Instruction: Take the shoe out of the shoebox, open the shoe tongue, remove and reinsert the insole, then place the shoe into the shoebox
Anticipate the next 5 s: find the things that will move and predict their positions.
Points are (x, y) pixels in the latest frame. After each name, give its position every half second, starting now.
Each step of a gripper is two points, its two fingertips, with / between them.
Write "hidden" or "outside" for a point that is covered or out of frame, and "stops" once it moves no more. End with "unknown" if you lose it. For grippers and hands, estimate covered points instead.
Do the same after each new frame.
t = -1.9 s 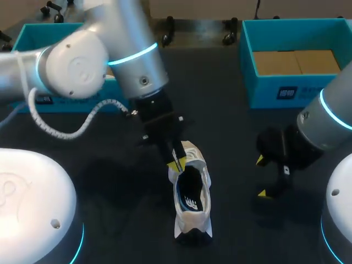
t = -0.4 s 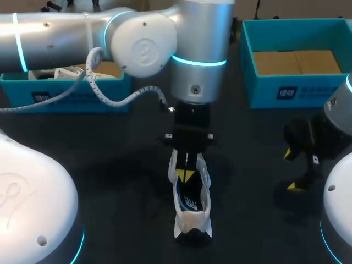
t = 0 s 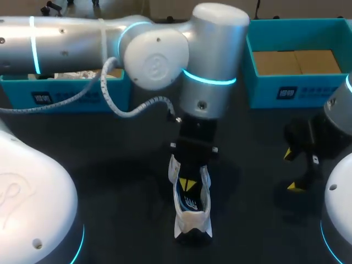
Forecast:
robot's left gripper: (186, 188)/(186, 188) (186, 192)/(185, 192) (188, 200)/(187, 200) (183, 201)/(182, 200) (178, 203)/(177, 203) (182, 205)/(182, 205) (184, 210)/(183, 210) (193, 206)/(192, 206) (192, 215)/(191, 214) (200, 214)/(199, 214) (197, 221)/(196, 221)
robot's right gripper: (291, 189)/(288, 162) (292, 189)/(288, 162) (295, 185)/(291, 158) (300, 186)/(296, 159) stops

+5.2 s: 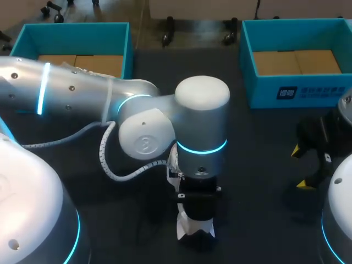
robot's left gripper: (199, 221)/(199, 221) (197, 222)/(197, 222) (201, 213)/(200, 214) (200, 220)/(200, 221) (202, 216)/(201, 216) (195, 199)/(194, 199) (192, 201)/(187, 202) (200, 199)/(179, 206) (206, 198)/(177, 207) (205, 192)/(174, 201) (207, 196)/(176, 203)

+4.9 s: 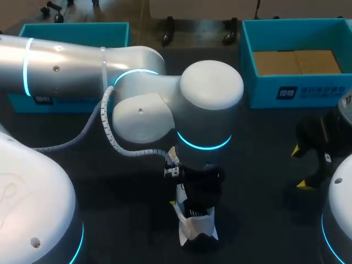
robot's left gripper: (206, 194)/(175, 202) (208, 189)/(177, 198) (203, 180)/(173, 190) (198, 165)/(168, 177) (190, 166)/(177, 171) (191, 188)/(187, 189) (196, 187)/(188, 189) (203, 183)/(187, 189) (198, 157)/(170, 174) (201, 170)/(182, 195) (195, 172)/(193, 203)

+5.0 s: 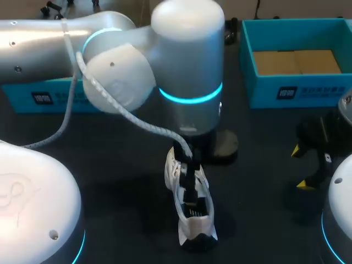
white and beige sneaker: (191, 197) (191, 197) (191, 197) (191, 197) (191, 197) (193, 184) (184, 153) (172, 119) (153, 81) (135, 48) (124, 32)
robot's left gripper: (195, 172)/(193, 203) (191, 194)/(202, 225) (193, 206)/(203, 236) (197, 217)/(208, 248) (200, 229)/(205, 243) (202, 226)/(204, 231) (195, 194)/(196, 199) (177, 159)/(178, 164) (150, 112)/(151, 116) (137, 82)/(138, 86) (135, 79)/(136, 82)

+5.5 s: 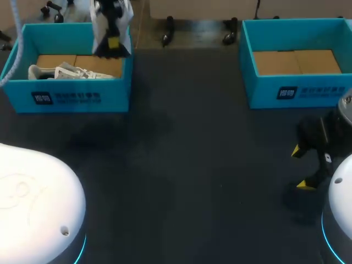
white and beige sneaker: (113, 16) (83, 6) (72, 1) (77, 1) (84, 1) (82, 2) (75, 3) (70, 7) (70, 18) (71, 27) (71, 34)
robot's left gripper: (111, 40)/(112, 43) (75, 12)/(76, 14) (57, 11)/(56, 13) (53, 4)/(50, 6) (46, 4)/(42, 6) (33, 0)/(28, 1) (26, 1)/(20, 1) (21, 5)/(16, 5) (26, 18)/(21, 17) (28, 30)/(23, 30) (27, 31)/(22, 30)

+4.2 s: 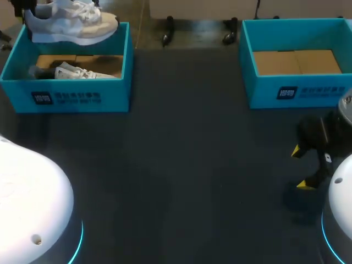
white and beige sneaker: (70, 23) (71, 30) (72, 37) (73, 44) (77, 47) (76, 44) (80, 49) (81, 52) (82, 53) stops
robot's left gripper: (28, 23)/(23, 22) (27, 29)/(22, 29) (29, 35)/(24, 35) (31, 43)/(26, 43) (36, 47)/(31, 47) (36, 44)/(31, 44) (41, 49)/(36, 49) (43, 53)/(39, 53) (45, 53)/(41, 53) (47, 56)/(42, 56) (53, 55)/(38, 54)

